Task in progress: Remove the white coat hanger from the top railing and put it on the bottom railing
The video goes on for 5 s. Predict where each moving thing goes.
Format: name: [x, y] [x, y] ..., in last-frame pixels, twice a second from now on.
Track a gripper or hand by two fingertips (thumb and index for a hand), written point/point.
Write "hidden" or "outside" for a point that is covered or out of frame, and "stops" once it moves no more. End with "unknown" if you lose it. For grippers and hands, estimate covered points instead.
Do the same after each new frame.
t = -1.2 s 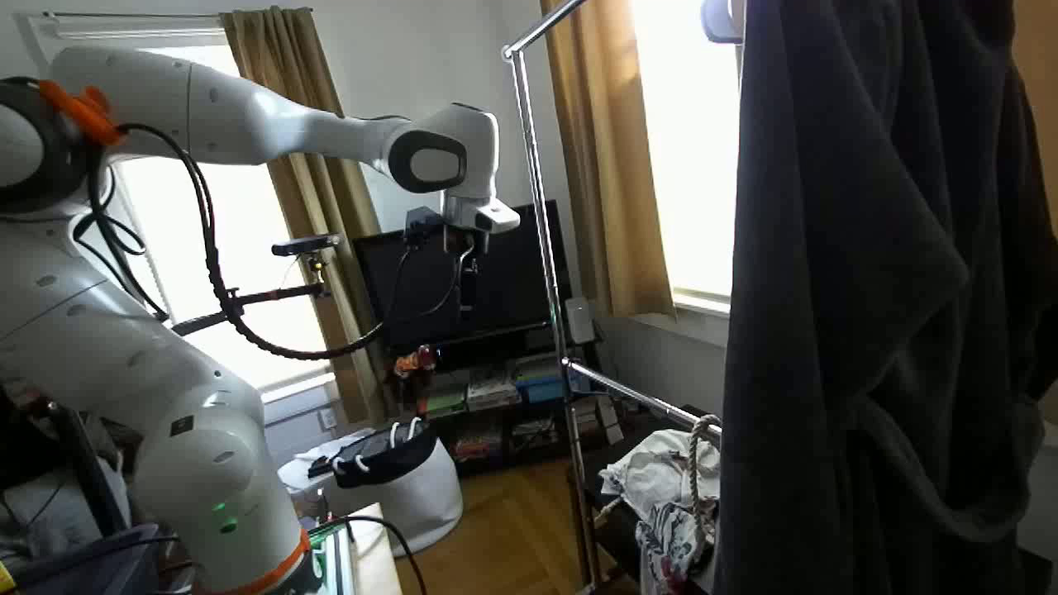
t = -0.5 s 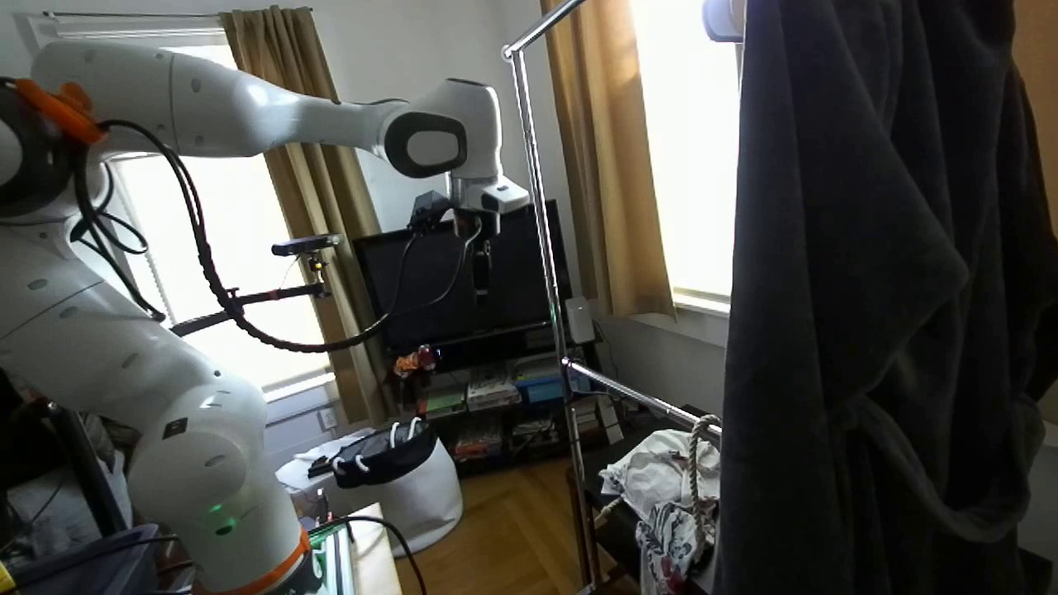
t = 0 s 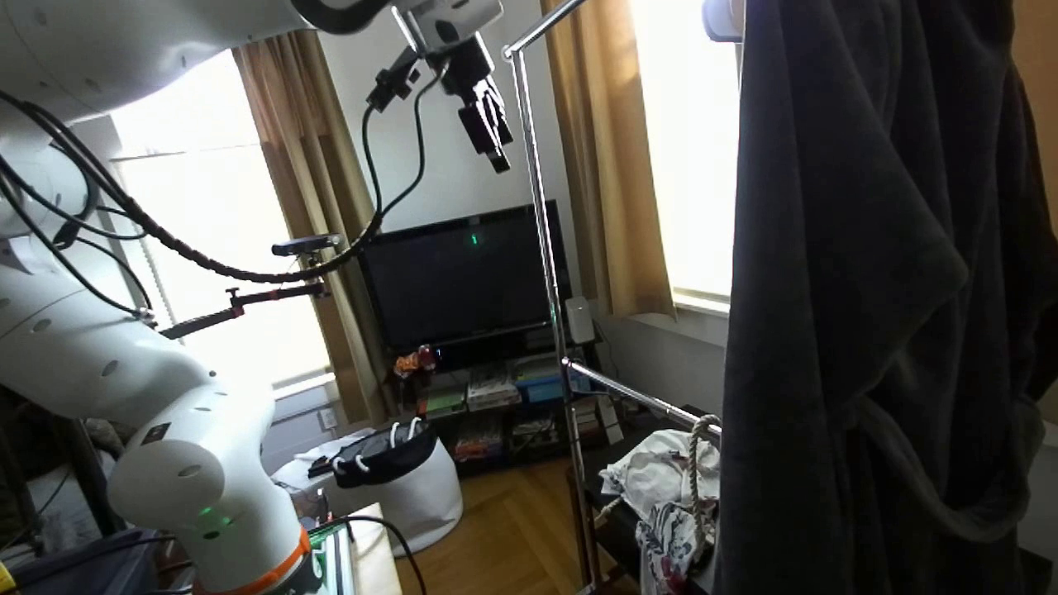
white coat hanger: [784, 3] [784, 3] [784, 3] [784, 3] [784, 3] [784, 3] [784, 3] [773, 2] [750, 0] hidden [653, 47]
gripper: [505, 171]/[508, 146] [535, 143]/[537, 115] outside outside outside outside outside/[684, 6] [742, 14]/[717, 26] outside outside [572, 33]/[569, 35]

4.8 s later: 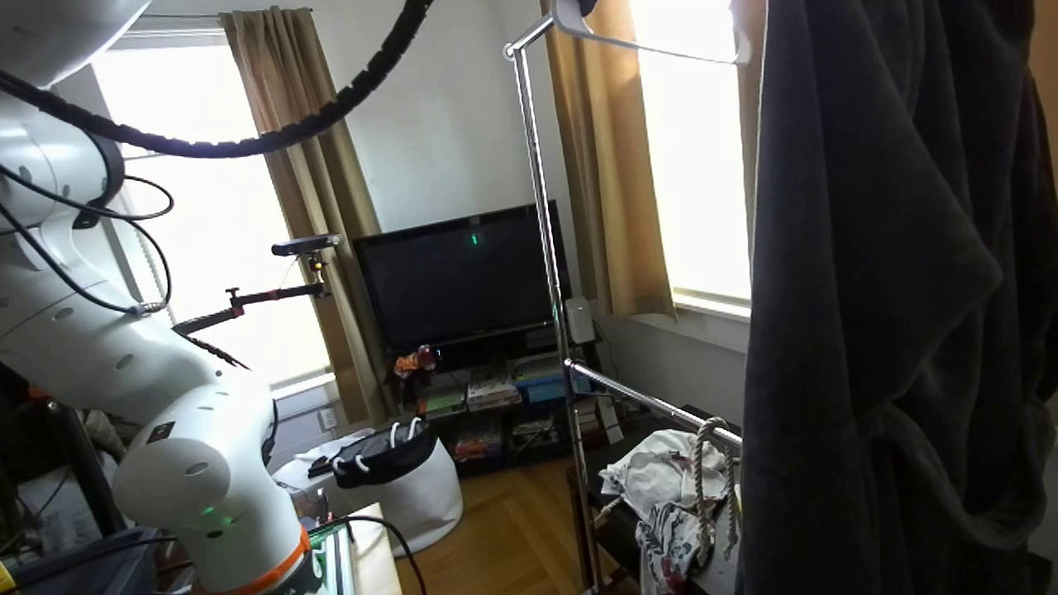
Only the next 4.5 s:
white coat hanger: [660, 17] [644, 94] [643, 188] [592, 251] [547, 347] [548, 371] [550, 401] [569, 394] [580, 415] [610, 457]
human hand: outside [31, 398]/[46, 420] outside outside outside outside [21, 362]/[30, 375] [23, 388]/[37, 397] [25, 406]/[50, 423] [18, 396]/[38, 405]
gripper: [595, 8]/[591, 10] [579, 69]/[576, 71] [590, 180]/[587, 181] [555, 226]/[552, 226] [502, 325]/[499, 324] [512, 336]/[509, 335] [518, 373]/[516, 372] [536, 359]/[534, 359] [546, 378]/[544, 378] [557, 385]/[549, 384]

